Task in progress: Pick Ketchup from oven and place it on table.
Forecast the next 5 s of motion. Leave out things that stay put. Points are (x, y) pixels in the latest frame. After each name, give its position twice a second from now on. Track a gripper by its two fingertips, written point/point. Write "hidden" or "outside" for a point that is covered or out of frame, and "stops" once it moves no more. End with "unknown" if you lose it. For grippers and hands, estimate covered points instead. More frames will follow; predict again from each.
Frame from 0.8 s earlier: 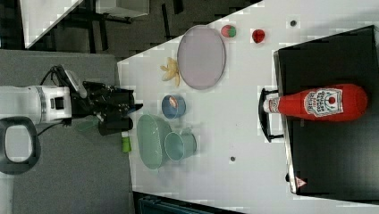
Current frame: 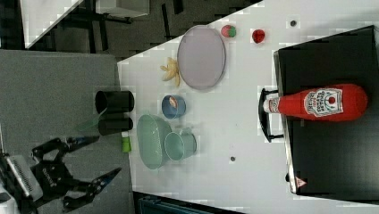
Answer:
red ketchup bottle: (322, 103) (322, 103) (322, 103) (321, 104) (318, 108) (317, 107) (310, 104) (246, 101) (181, 97) (162, 101) (184, 112)
black robot gripper: (99, 137)/(121, 168) (180, 118)/(195, 153) (242, 108)/(253, 148) (288, 98)/(294, 142) (313, 90)/(316, 135) (315, 89)/(318, 129) (309, 89)/(312, 123) (246, 87)/(255, 113) (183, 86)/(197, 104) (164, 91)/(180, 105) (186, 103)/(199, 116)

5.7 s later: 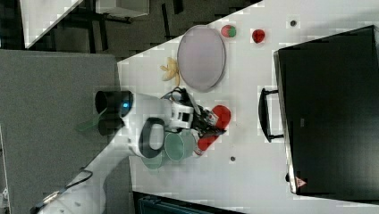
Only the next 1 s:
red ketchup bottle: (213, 127) (224, 127) (233, 127)
black robot gripper: (214, 118)/(226, 131) (202, 107)/(214, 124) (191, 98)/(203, 119)

